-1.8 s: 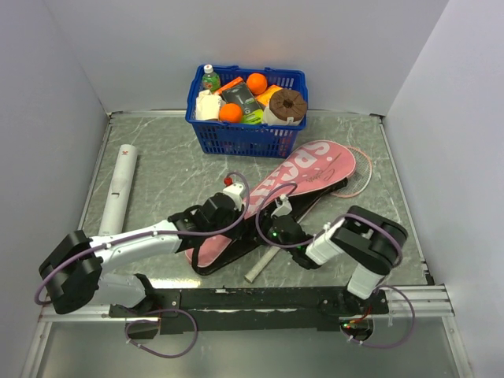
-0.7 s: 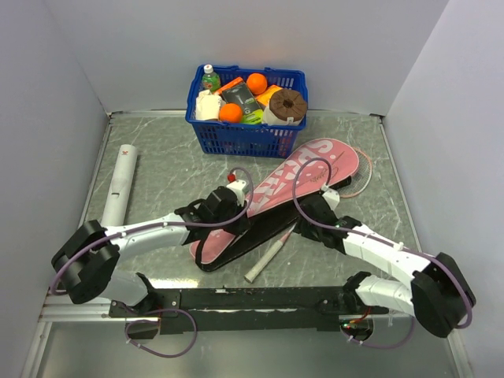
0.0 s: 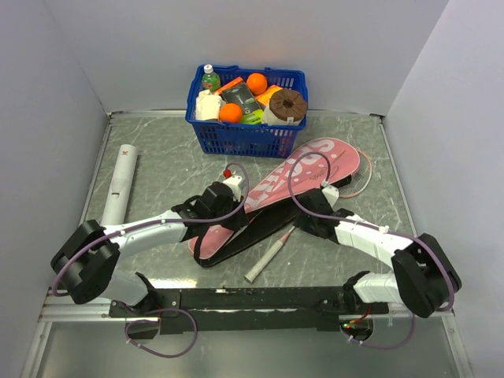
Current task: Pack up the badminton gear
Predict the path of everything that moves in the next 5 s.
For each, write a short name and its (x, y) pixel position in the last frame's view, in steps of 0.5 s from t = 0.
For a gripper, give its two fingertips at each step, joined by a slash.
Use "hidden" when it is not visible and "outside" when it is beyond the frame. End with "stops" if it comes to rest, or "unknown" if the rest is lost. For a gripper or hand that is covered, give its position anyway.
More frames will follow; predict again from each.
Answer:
pink racket bag: (280, 195) (281, 194) (282, 194) (283, 194) (283, 194) (284, 192) (286, 191) (287, 189) (293, 181) stops
pink badminton racket with white grip: (311, 209) (308, 217) (306, 224) (306, 264) (305, 268) (305, 271) (305, 274) (305, 277) (310, 289) (316, 299) (316, 293)
robot's left gripper: (248, 221)/(248, 221) (248, 220)/(248, 220) (249, 219)/(250, 219) (251, 219)/(251, 219) (251, 219)/(251, 219) (251, 219)/(251, 219) (252, 222)/(252, 222) (256, 216)/(256, 216) (266, 204)/(266, 204) (257, 194)/(257, 194) (251, 198)/(251, 198)
robot's right gripper: (297, 222)/(307, 226) (299, 221)/(299, 221) (304, 229)/(304, 229) (304, 268)/(304, 268) (296, 258)/(309, 262) (305, 238)/(315, 241) (310, 238)/(311, 238) (309, 246)/(309, 246) (311, 273)/(311, 273) (311, 289)/(311, 289) (317, 286)/(317, 286)

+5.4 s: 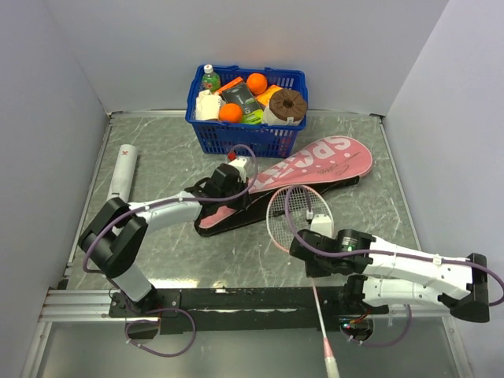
pink racket bag: (290, 181) (287, 188) (284, 202) (283, 209) (284, 209) (287, 209) stops
pink badminton racket with white grip: (314, 283) (304, 273) (300, 248) (294, 232) (284, 224) (287, 224) (287, 224) (287, 224) (287, 224) (290, 218) (292, 214)
robot's left gripper: (250, 202)/(251, 202) (258, 209)/(258, 210) (263, 231)/(264, 231) (267, 238)/(267, 238) (268, 244)/(268, 244) (269, 244)/(269, 244) (269, 243)/(269, 243) (269, 244)/(269, 244) (268, 244)/(269, 244) (268, 243)/(268, 243) (270, 239)/(270, 239)
robot's right gripper: (310, 270)/(310, 270) (304, 246)/(304, 246) (301, 223)/(301, 223) (297, 204)/(297, 204) (289, 205)/(300, 208) (282, 236)/(293, 237) (272, 266)/(281, 268) (275, 246)/(282, 248) (272, 241)/(275, 243) (279, 231)/(279, 231) (282, 228)/(282, 228)

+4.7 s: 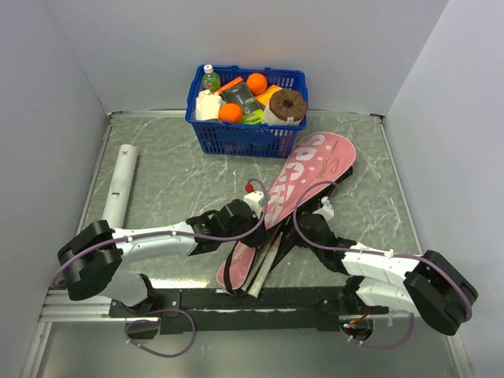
pink racket bag: (290, 205) (288, 208) (287, 209) (285, 209) (284, 208) (282, 209) stops
pink badminton racket with white grip: (293, 213) (291, 216) (291, 216) (288, 216) (284, 216) (283, 216) (280, 217) hidden hidden hidden hidden
robot's left gripper: (270, 239)/(270, 239) (270, 244)/(271, 244) (269, 245)/(271, 246) (268, 242)/(273, 245) (225, 223)/(226, 223) (226, 229)/(226, 229) (227, 242)/(227, 242) (229, 247)/(229, 247) (224, 249)/(230, 249) (233, 229)/(238, 229) (259, 243)/(262, 243)
robot's right gripper: (284, 227)/(284, 227) (281, 223)/(286, 227) (280, 235)/(286, 238) (265, 254)/(270, 256) (260, 253)/(264, 254) (255, 252)/(260, 253) (249, 255)/(253, 256) (243, 251)/(248, 252) (246, 253)/(254, 254) (282, 241)/(294, 244) (317, 214)/(329, 220)

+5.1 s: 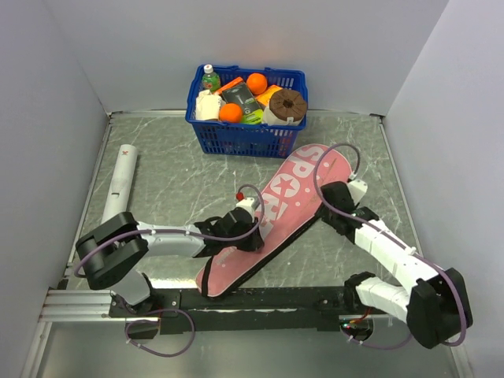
pink racket bag: (280, 212) (271, 206) (266, 198) (262, 192) stops
robot's left gripper: (260, 243)/(263, 244) (241, 233)/(245, 233) (219, 213)/(222, 212) (229, 209)/(230, 209) (230, 210)/(232, 210) (230, 213)/(231, 213) (230, 216)/(230, 216) stops
robot's right gripper: (322, 211)/(333, 218) (328, 209)/(340, 215) (319, 210)/(330, 213) (315, 206)/(326, 209) (315, 205)/(326, 208) (307, 209)/(318, 211) (307, 211)/(317, 213) (307, 212)/(317, 213) (301, 214)/(311, 215) (299, 214)/(311, 214) (306, 214)/(318, 215)

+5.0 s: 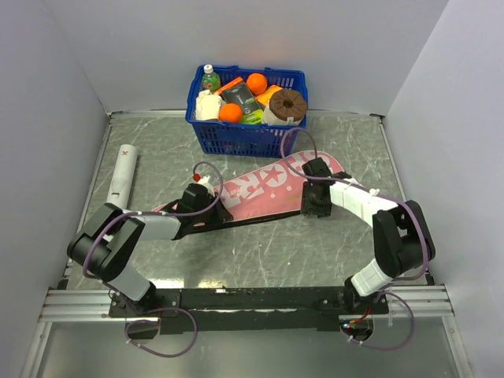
robot's right gripper: (306, 214)/(318, 216) (304, 215)/(315, 217) (311, 216)/(314, 216) (313, 215)/(313, 215) (301, 216)/(306, 217) (305, 214)/(315, 215) (308, 213)/(319, 212) (308, 215)/(318, 214) (313, 214)/(313, 214) (303, 215)/(303, 215) (257, 226)/(257, 226)

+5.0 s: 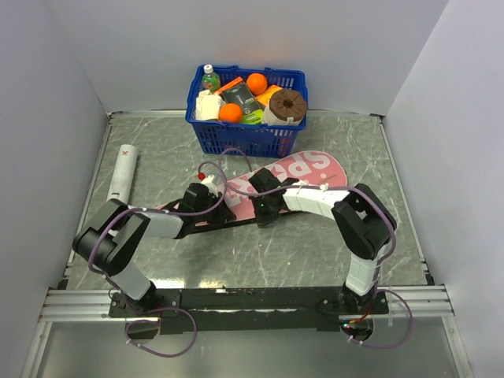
pink racket bag: (260, 192) (257, 192) (262, 192) (269, 191) (274, 191) (281, 191) (298, 194) (307, 199) (309, 201) (316, 206) (320, 204)
robot's left gripper: (235, 217)/(235, 217) (216, 198)/(225, 197) (191, 216)/(202, 212) (162, 215)/(172, 208) (154, 221)/(163, 213) (171, 215)/(173, 213) (196, 230)/(198, 228) (212, 247)/(214, 247) (216, 256)/(218, 255) stops
robot's right gripper: (259, 226)/(259, 226) (249, 226)/(249, 226) (282, 219)/(282, 219) (287, 219)/(287, 219) (287, 219)/(287, 219) (274, 223)/(274, 223) (244, 241)/(244, 241) (228, 265)/(228, 265) (218, 273)/(218, 273) (213, 266)/(213, 266) (217, 264)/(227, 260)

